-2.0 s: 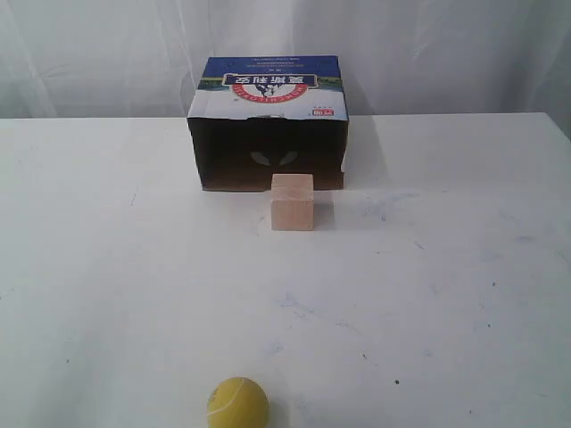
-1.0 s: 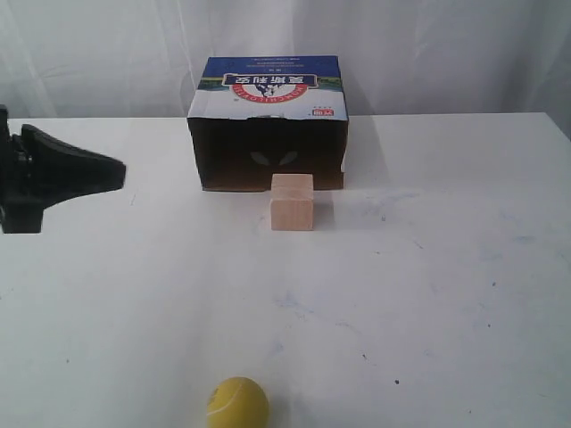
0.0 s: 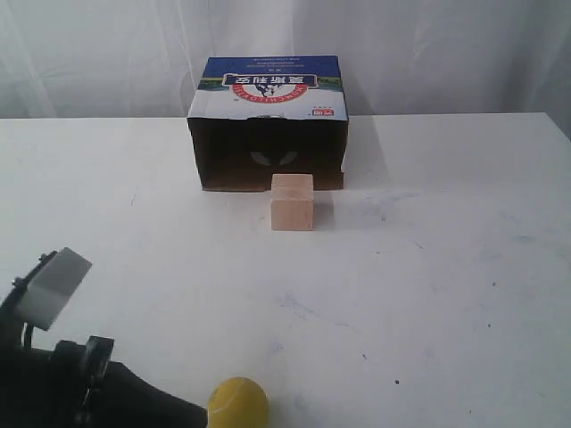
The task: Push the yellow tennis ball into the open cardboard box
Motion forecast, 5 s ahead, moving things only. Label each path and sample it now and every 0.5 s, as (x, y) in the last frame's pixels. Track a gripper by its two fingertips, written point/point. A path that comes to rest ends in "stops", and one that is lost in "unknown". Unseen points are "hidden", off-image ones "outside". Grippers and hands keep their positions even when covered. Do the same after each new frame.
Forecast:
yellow tennis ball: (238, 407) (238, 407) (238, 407) (238, 407) (238, 407) (238, 407) (249, 388) (264, 357) (272, 326) (270, 287) (264, 240)
robot's left gripper: (200, 424)/outside outside outside outside outside outside (255, 414)/(257, 417) (220, 362)/(222, 365) (220, 381)/(222, 383) (208, 338)/(210, 341) (224, 243)/(226, 244)
robot's right gripper: outside (533, 251)/(533, 251) (450, 325)/(450, 325) (388, 329)/(388, 329) (352, 338)/(352, 338) (336, 329)/(336, 329) (330, 331)/(330, 331) (309, 340)/(309, 340) (301, 347)/(301, 347) (303, 300)/(303, 300) (299, 240)/(300, 240)

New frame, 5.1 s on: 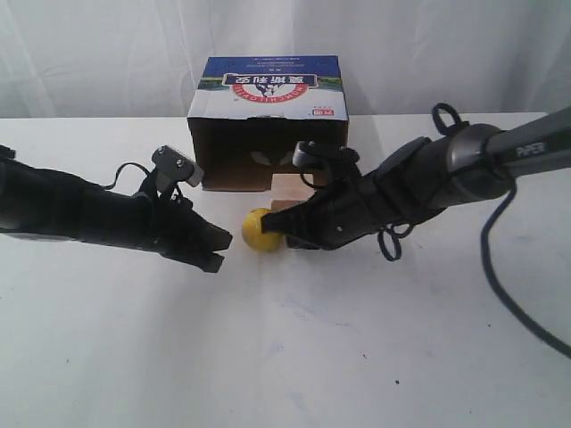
yellow tennis ball: (263, 230) (241, 193) (229, 213) (226, 203) (227, 179) (236, 187) (244, 157) (243, 134) (237, 120) stops
robot's left gripper: (230, 240)/(232, 241) (209, 234)/(211, 235) (215, 234)/(217, 235) (243, 242)/(245, 243) (241, 217)/(242, 218) (247, 210)/(248, 211) (258, 190)/(259, 191) (234, 174)/(236, 175) (37, 84)/(41, 85) outside outside
robot's right gripper: (283, 245)/(283, 245) (254, 265)/(254, 265) (249, 238)/(249, 238) (290, 239)/(290, 239) (290, 236)/(290, 236) (294, 249)/(294, 249) (292, 250)/(292, 250) (330, 234)/(330, 234) outside outside outside

